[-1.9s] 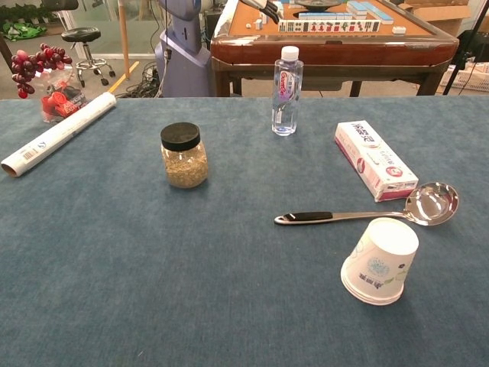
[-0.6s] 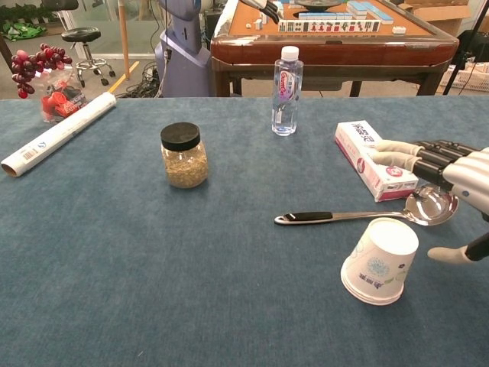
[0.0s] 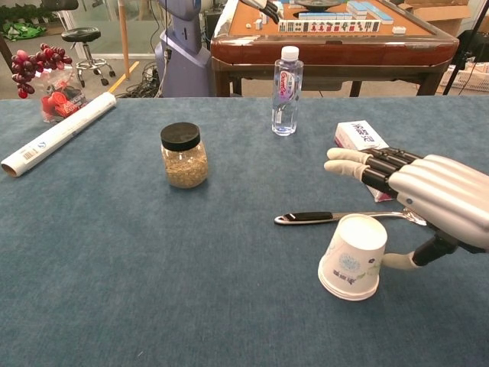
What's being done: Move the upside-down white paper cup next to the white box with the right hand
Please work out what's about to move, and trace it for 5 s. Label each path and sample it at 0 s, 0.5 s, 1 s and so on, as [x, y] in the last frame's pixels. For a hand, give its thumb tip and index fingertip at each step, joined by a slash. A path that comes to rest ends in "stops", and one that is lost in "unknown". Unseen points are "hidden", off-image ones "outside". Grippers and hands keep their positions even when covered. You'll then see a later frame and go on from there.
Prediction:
white paper cup: [352, 257] [316, 249] [282, 247] [262, 249] [258, 249] [258, 249] [256, 240] [250, 228] [244, 219] [244, 219] [243, 209]
five-fingered robot hand: [382, 260]/[326, 166] [345, 246]/[286, 157] [307, 238]/[248, 151] [282, 231]/[228, 146] [301, 253]/[236, 164] [283, 271]/[207, 182] [256, 265]/[184, 180] [244, 251]/[178, 171] [230, 240]/[169, 163] [238, 242]/[173, 163] [236, 228]/[179, 148]

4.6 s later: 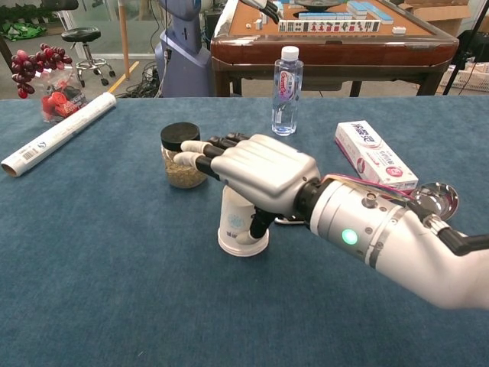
white paper cup: [243, 218] [243, 206] [244, 198] [246, 191] [249, 183] [253, 172] [254, 177] stops
five-fingered robot hand: [238, 239]/[175, 158] [235, 225]/[180, 145] [236, 215]/[184, 138] [238, 206]/[188, 131] [242, 196]/[196, 124] [249, 183]/[209, 109] [248, 190]/[202, 113] [262, 183]/[200, 103] [259, 157]/[208, 116] [263, 159]/[221, 143] [267, 174]/[230, 164]

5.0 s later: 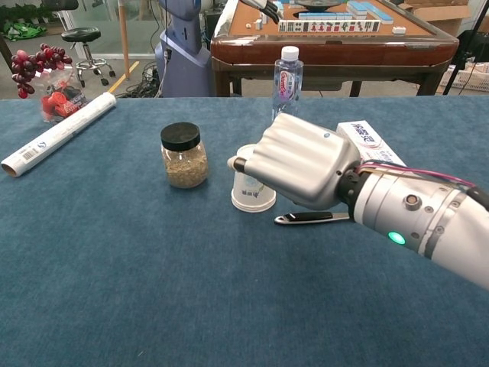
white paper cup: [254, 178] [254, 178] [257, 177] [265, 173] [279, 168] [293, 162] [308, 156] [314, 156] stops
five-fingered robot hand: [267, 174]/[230, 164] [271, 181]/[231, 174] [274, 181]/[233, 176] [281, 178]/[240, 173] [296, 171]/[257, 166] [311, 167]/[274, 161] [328, 162]/[295, 153] [336, 164]/[302, 154] [346, 184]/[299, 154] [438, 168]/[381, 98] outside

